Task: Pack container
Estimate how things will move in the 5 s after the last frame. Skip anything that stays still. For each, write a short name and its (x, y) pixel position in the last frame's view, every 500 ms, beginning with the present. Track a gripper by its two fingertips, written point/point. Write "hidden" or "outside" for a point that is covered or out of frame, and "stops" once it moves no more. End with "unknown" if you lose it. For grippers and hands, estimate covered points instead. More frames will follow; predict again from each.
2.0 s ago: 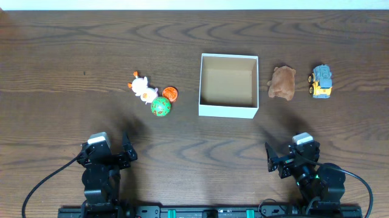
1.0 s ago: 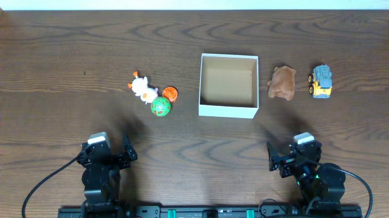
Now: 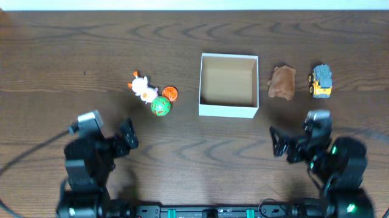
white cardboard box: (229, 85) (229, 85) (229, 85) (229, 85) (229, 85) (229, 85) (229, 85) (230, 86) (236, 86) stops
brown plush bear: (282, 83) (282, 83) (282, 83) (278, 81) (256, 66) (239, 58) (241, 76) (245, 80) (246, 83) stops
robot's left gripper: (98, 128)/(129, 119) (101, 104)/(132, 96) (107, 109)/(136, 102) stops
robot's right gripper: (272, 127)/(302, 122) (283, 79)/(316, 81) (276, 73)/(304, 76) (279, 89)/(289, 90) (274, 72)/(279, 72) (234, 72)/(239, 72) (239, 80)/(244, 80) (236, 84)/(254, 86) (236, 76)/(258, 76) (280, 51)/(312, 56) (317, 68)/(346, 76)

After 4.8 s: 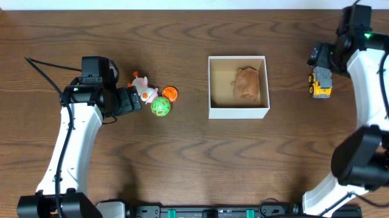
yellow and grey toy truck: (321, 81) (321, 81) (318, 83) (305, 60) (264, 66) (226, 76) stops
robot's left gripper: (107, 109)/(136, 102) (107, 109)/(136, 102) (107, 109)/(136, 102) (107, 109)/(136, 102) (107, 109)/(136, 102) (107, 109)/(136, 102) (107, 109)/(136, 102) (107, 109)/(136, 102) (118, 103)/(145, 96) (132, 99)/(151, 90) (147, 101)/(158, 94)
robot's right gripper: (317, 61)/(348, 70) (314, 74)/(340, 80) (315, 79)/(326, 82) (310, 61)/(323, 63) (227, 70)/(236, 59) (228, 80)/(232, 68) (226, 78)/(229, 64) (223, 66)/(245, 39) (280, 73)/(314, 77) (280, 79)/(314, 85) (280, 80)/(313, 86)

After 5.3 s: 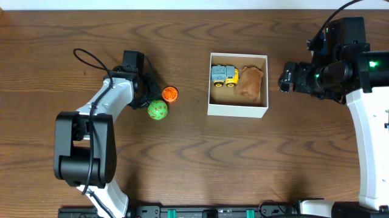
white cardboard box: (238, 85) (238, 85) (238, 85) (238, 86) (238, 88) (236, 91) (235, 94) stops
yellow and grey toy truck: (224, 76) (224, 76) (224, 76) hidden hidden hidden hidden (219, 88) stops
white and pink toy duck: hidden (134, 62) (196, 79) (218, 87) (240, 95) (239, 103) (227, 109) stops
green patterned ball: (157, 110) (165, 118) (167, 108) (166, 108) (165, 107) (164, 107) (164, 108) hidden (165, 108) (163, 112) (184, 98)
robot's left gripper: (150, 98)/(154, 95) (144, 84)/(146, 84) (194, 98)/(195, 98) (232, 89)/(232, 90) (233, 95)/(233, 96) (229, 78)/(236, 106) (208, 85)/(226, 112) (149, 109)/(180, 114) (150, 99)/(174, 98) (157, 107)/(172, 107) (167, 88)/(179, 88)
robot's right gripper: (280, 82)/(314, 88) (280, 82)/(314, 89) (282, 78)/(316, 86) (307, 76)/(338, 93) (317, 78)/(348, 97) (316, 78)/(347, 97) (316, 79)/(346, 98) (316, 79)/(346, 98) (315, 81)/(346, 100) stops

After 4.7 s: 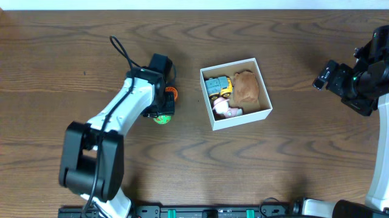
white cardboard box: (235, 94) (235, 94) (232, 96) (229, 98) stops
brown plush bear: (246, 87) (246, 87) (243, 90) (240, 93) stops
white and pink toy duck: (227, 109) (227, 109) hidden hidden hidden (219, 113) hidden (219, 113) stops
green patterned ball: (162, 114) (198, 88) (208, 102) (213, 111) stops
robot's left gripper: (155, 112)/(168, 111) (194, 86)/(206, 88) (217, 103)/(226, 105) (206, 104)/(233, 111) (207, 99)/(233, 107) (209, 104)/(228, 110) (218, 106)/(229, 109) (198, 97)/(214, 101) (147, 85)/(175, 85) (150, 90)/(177, 90) (154, 95)/(177, 95)

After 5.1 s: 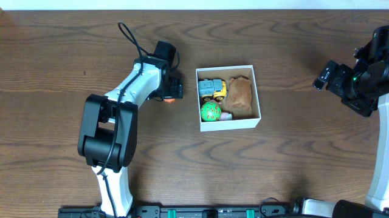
robot's left gripper: (155, 95)/(177, 95) (163, 94)/(184, 97) (165, 96)/(182, 99) (165, 94)/(180, 99) (162, 79)/(178, 84) (161, 87)/(180, 93) (162, 89)/(181, 95) (164, 92)/(179, 96) (165, 93)/(178, 97) (155, 87)/(168, 91) (209, 83)/(222, 91)

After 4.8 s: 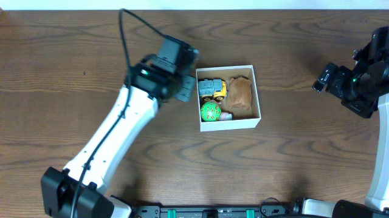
robot's left gripper: (178, 80)/(192, 87) (226, 97)/(237, 106) (219, 85)/(240, 101) (120, 86)/(162, 93) (54, 130)/(101, 121) stops
robot's right gripper: (315, 85)/(346, 103) (315, 85)/(346, 103) (315, 82)/(346, 100) (321, 64)/(357, 68) (323, 115)/(370, 110) (322, 116)/(370, 111) (322, 116)/(370, 111) (301, 118)/(340, 113) (275, 137)/(306, 129) (271, 141)/(301, 133) (271, 140)/(301, 132)

